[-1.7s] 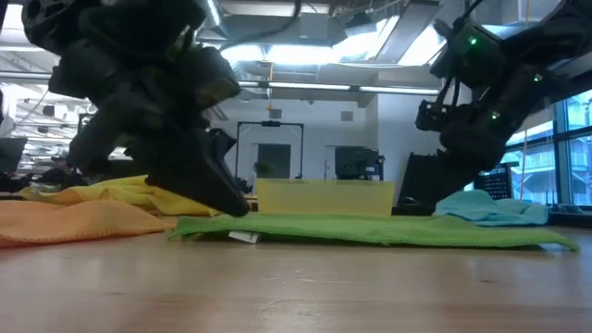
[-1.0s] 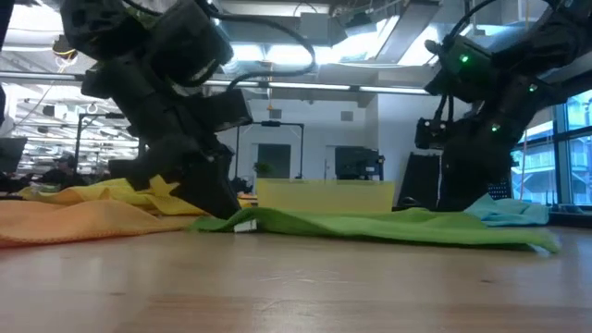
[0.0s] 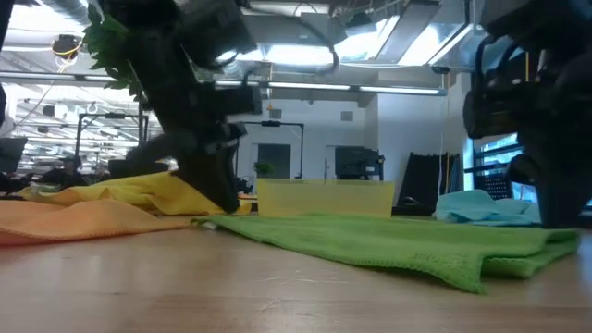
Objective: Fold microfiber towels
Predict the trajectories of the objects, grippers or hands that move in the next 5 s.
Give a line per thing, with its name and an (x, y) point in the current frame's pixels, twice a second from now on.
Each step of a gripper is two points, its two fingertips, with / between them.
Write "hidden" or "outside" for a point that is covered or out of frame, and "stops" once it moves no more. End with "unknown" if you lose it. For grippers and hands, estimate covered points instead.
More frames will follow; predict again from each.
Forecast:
green microfiber towel: (398, 243) (401, 244) (404, 245) (407, 244) (393, 246) (370, 248) (352, 250) stops
robot's left gripper: (235, 208)/(233, 210) (291, 153)/(290, 153) (393, 202)/(393, 202) (418, 279)/(418, 280) (318, 285)/(318, 285) (256, 266)/(256, 266) (231, 204)/(230, 204) (225, 111)/(225, 111) (204, 132)/(203, 132) (213, 133)/(212, 133) (216, 132)/(215, 132)
robot's right gripper: (557, 232)/(557, 232) (436, 187)/(436, 187) (370, 211)/(370, 211) (370, 223)/(370, 223) (395, 227)/(395, 227) (420, 222)/(420, 222) (413, 166)/(413, 166) (469, 133)/(448, 139) (575, 218)/(483, 200) outside/(491, 236) (588, 311)/(502, 269)

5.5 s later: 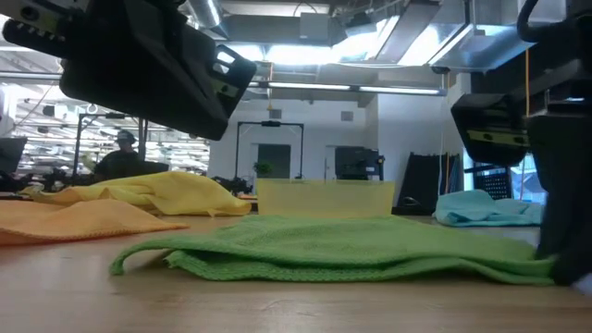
green microfiber towel: (350, 251) (335, 234) (331, 225) (319, 224) (306, 223) (299, 224) (300, 225) (302, 225) (303, 228) (310, 210) (301, 148)
robot's left gripper: (210, 132)/(208, 131) (221, 173)/(164, 180) (217, 199)/(151, 221) (221, 200)/(167, 216) (224, 183)/(172, 188) (230, 189)/(188, 191) (202, 199)/(173, 201) (200, 241)/(179, 254) (212, 243)/(200, 253) (200, 218)/(199, 218) (169, 74)/(169, 74)
robot's right gripper: (532, 280)/(527, 278) (446, 179)/(445, 179) (391, 159)/(390, 159) (372, 166)/(372, 166) (369, 173)/(369, 173) (369, 174)/(369, 174) (371, 177)/(371, 177) (372, 177)/(372, 177) (374, 179)/(374, 179) (428, 154)/(428, 154) (506, 78)/(506, 78)

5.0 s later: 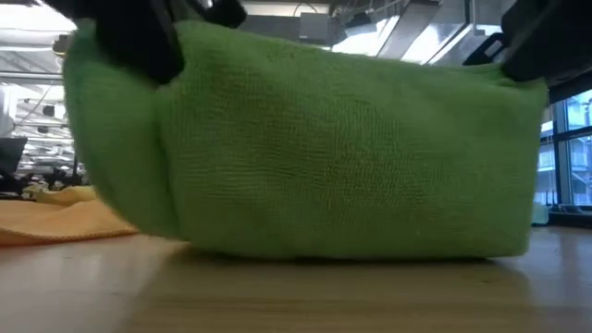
green microfiber towel: (301, 148) (316, 189) (320, 199) (323, 217) (325, 222) (327, 224) (327, 226) (327, 226) (327, 226) (323, 226) (316, 225)
robot's left gripper: (169, 74)/(169, 74) (222, 128)/(222, 128) (232, 179)/(232, 179) (248, 201)/(248, 201) (254, 188)/(250, 192) (256, 138)/(248, 138) (268, 172)/(258, 175) (263, 166)/(243, 172) (267, 191)/(248, 210) (267, 155)/(248, 169) (250, 158)/(239, 174)
robot's right gripper: (506, 78)/(506, 78) (420, 133)/(420, 133) (389, 159)/(389, 159) (377, 197)/(377, 196) (369, 190)/(374, 187) (386, 179)/(384, 178) (409, 185)/(401, 184) (429, 193)/(403, 187) (438, 242)/(405, 219) (438, 243)/(414, 218) (417, 225)/(413, 202)

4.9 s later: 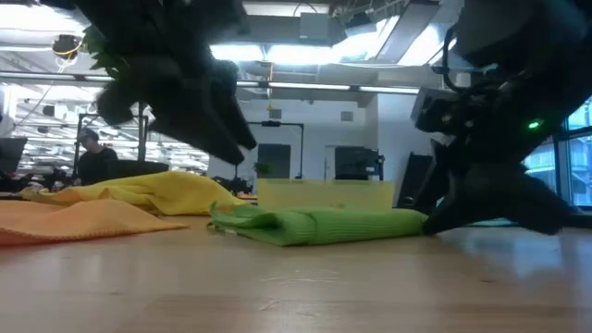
green microfiber towel: (319, 226) (302, 224) (299, 224) (299, 224) (299, 224) (295, 223) (294, 222) (299, 221) (319, 208) (323, 204) (322, 203)
robot's left gripper: (252, 149)/(240, 164) (252, 168)/(243, 183) (234, 179)/(211, 194) (228, 180)/(200, 198) (234, 177)/(207, 195) (240, 174)/(214, 191) (240, 174)/(214, 191) (233, 169)/(202, 189) (241, 156)/(210, 175) (261, 186)/(232, 222) (263, 199)/(237, 241)
robot's right gripper: (423, 229)/(417, 204) (385, 215)/(389, 196) (387, 191)/(384, 170) (387, 186)/(368, 167) (386, 241)/(360, 202) (363, 240)/(342, 206) (359, 236)/(355, 230) (361, 230)/(361, 230) (371, 187)/(371, 187) (363, 183)/(363, 183) (358, 179)/(358, 179)

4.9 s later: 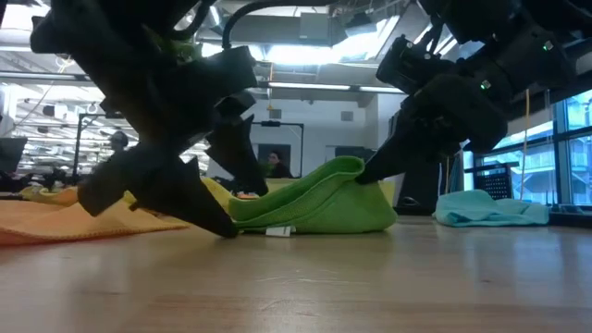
green microfiber towel: (322, 203) (321, 203) (321, 204) (317, 207) (313, 203) (306, 197) (290, 177) (284, 185) (270, 181) (258, 180) (252, 190)
robot's left gripper: (262, 201)/(234, 243) (258, 203)/(237, 235) (245, 242)/(240, 250) (239, 237)/(239, 237) (234, 181)/(234, 181) (248, 189)/(248, 189) (220, 144)/(220, 144) (218, 154)/(218, 154) (211, 125)/(211, 125) (205, 166)/(205, 166) (189, 192)/(189, 192)
robot's right gripper: (358, 179)/(358, 179) (359, 180)/(359, 180) (359, 180)/(359, 180) (386, 195)/(386, 195) (405, 179)/(405, 179) (369, 181)/(369, 181) (375, 173)/(375, 173) (350, 153)/(350, 153) (339, 164)/(339, 164) (319, 152)/(319, 152) (292, 181)/(292, 181)

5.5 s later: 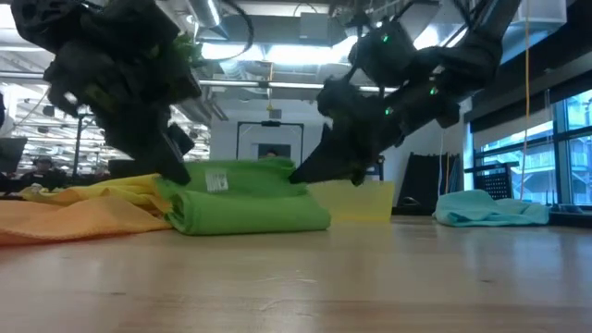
green microfiber towel: (246, 199) (253, 201) (260, 202) (263, 207) (265, 212) stops
robot's left gripper: (185, 182)/(185, 182) (201, 180)/(201, 180) (203, 182)/(199, 180) (204, 183)/(199, 180) (206, 137)/(201, 131) (217, 172)/(210, 169) (220, 171)/(214, 168) (227, 163)/(222, 158) stops
robot's right gripper: (292, 176)/(292, 176) (308, 182)/(308, 183) (313, 190)/(314, 190) (312, 188)/(315, 190) (313, 152)/(314, 156) (302, 181)/(302, 181) (303, 186)/(303, 186) (297, 168)/(297, 168) (299, 197)/(299, 197) stops

